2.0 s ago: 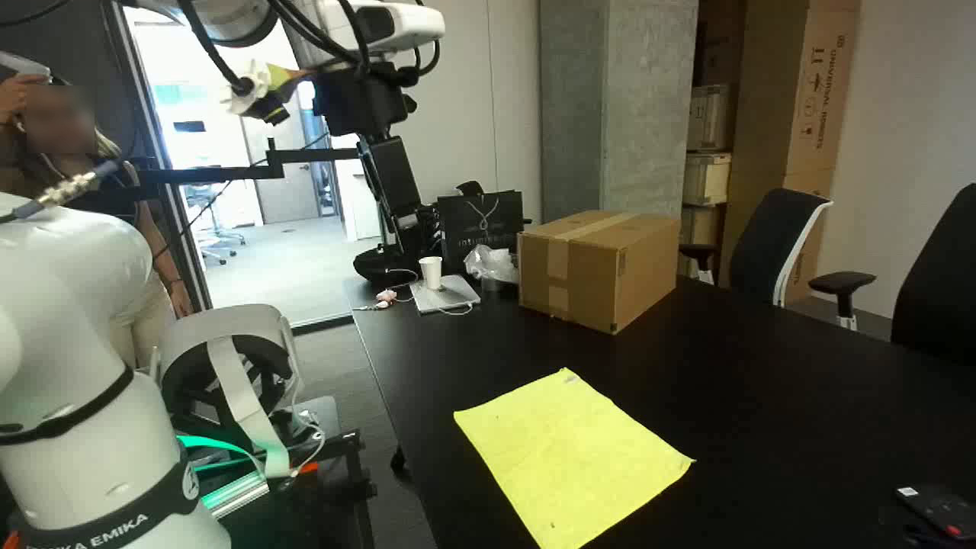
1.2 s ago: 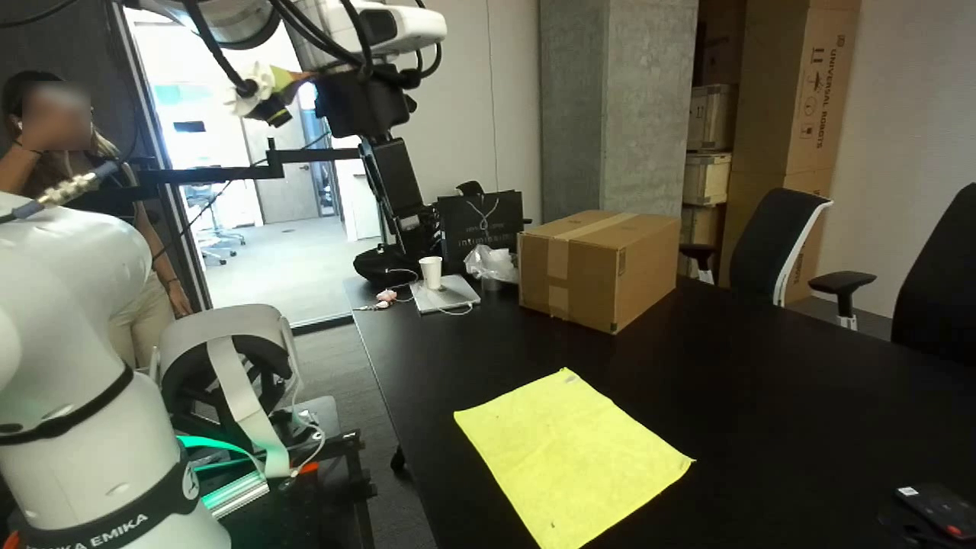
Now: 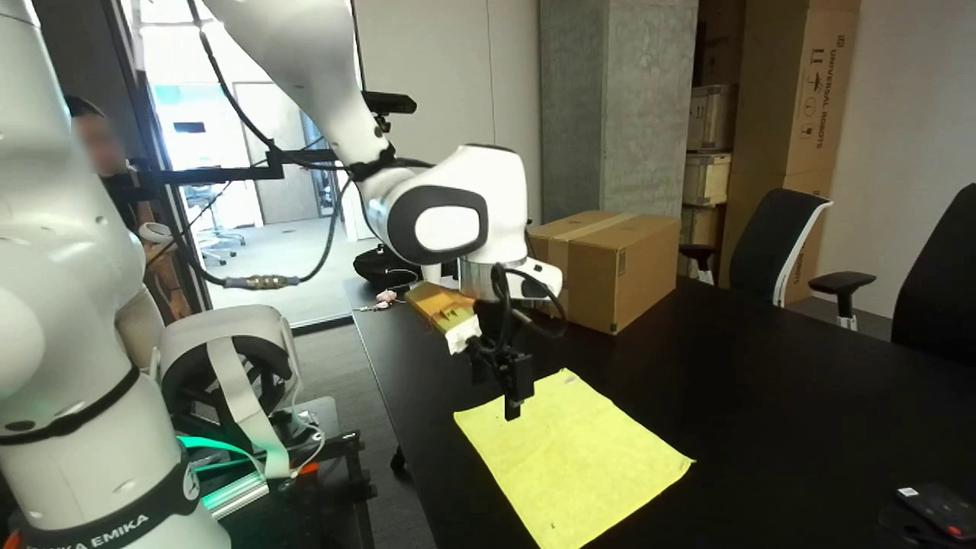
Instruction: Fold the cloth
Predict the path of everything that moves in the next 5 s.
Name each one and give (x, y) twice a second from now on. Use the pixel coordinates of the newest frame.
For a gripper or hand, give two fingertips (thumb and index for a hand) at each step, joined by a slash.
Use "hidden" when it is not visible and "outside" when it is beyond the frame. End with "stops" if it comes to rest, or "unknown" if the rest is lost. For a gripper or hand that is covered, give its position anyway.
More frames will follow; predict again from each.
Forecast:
yellow cloth: (570, 454) (570, 454) (570, 454) (570, 454) (570, 456) (571, 456) (574, 455) (580, 448) (585, 440) (591, 435) (599, 432)
human hand on the left: outside outside outside outside outside outside outside outside outside (194, 231)/(202, 235) (231, 256)/(242, 258)
gripper: (513, 416)/(481, 385) (540, 471)/(507, 436) (554, 520)/(521, 478) (565, 532)/(530, 489) (560, 528)/(535, 498) (552, 515)/(547, 510) (563, 516)/(560, 512) (583, 487)/(579, 483) (595, 456)/(592, 453) (611, 421)/(607, 418) (631, 406)/(628, 404)

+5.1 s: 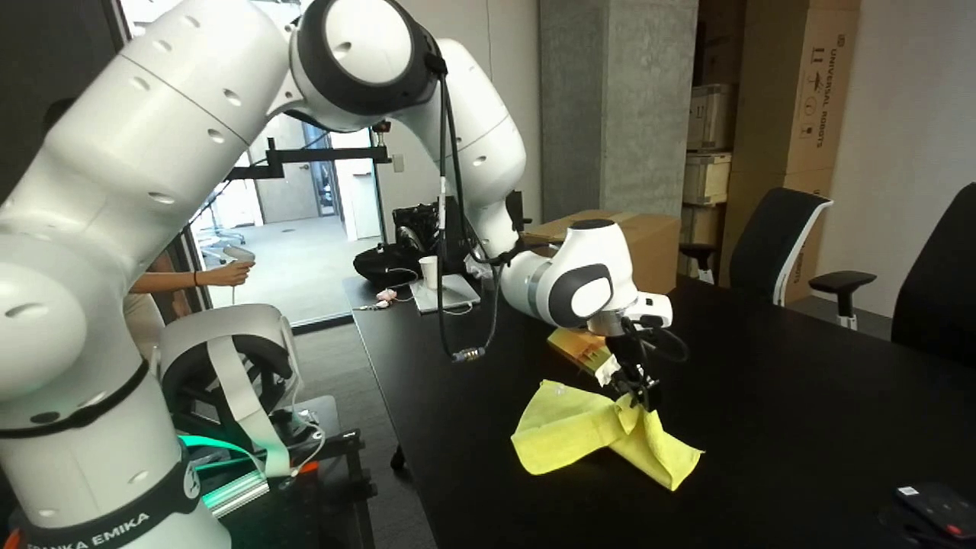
human hand on the left: (241, 262)/(253, 264) outside outside outside outside outside outside (186, 246)/(195, 250) stops
gripper: (637, 411)/(634, 409) (664, 420)/(651, 409) (662, 398)/(634, 377) (598, 409)/(575, 387) (553, 431)/(533, 408) (526, 443)/(498, 420) (539, 449)/(498, 436) (554, 449)/(508, 443) (568, 454)/(522, 450) (580, 463)/(533, 459) (580, 466)/(537, 461)

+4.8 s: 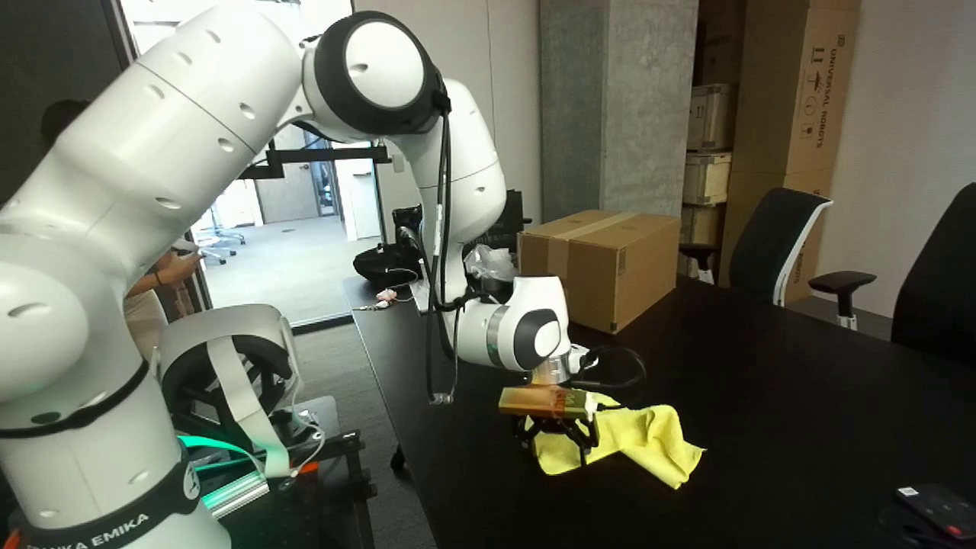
human hand on the left: (191, 255)/(201, 256) (189, 242)/(198, 244) (191, 236)/(200, 238) (197, 223)/(208, 224) (211, 209)/(222, 211) (239, 210)/(251, 214) (250, 210)/(262, 215) outside outside outside outside
gripper: (583, 464)/(536, 460) (573, 468)/(546, 466) (562, 465)/(560, 465) (562, 453)/(561, 453) (571, 409)/(570, 409) (561, 363)/(560, 363) (560, 352)/(559, 352) (582, 346)/(569, 343) (588, 348)/(561, 342) (568, 329)/(544, 328) (530, 291)/(516, 286)

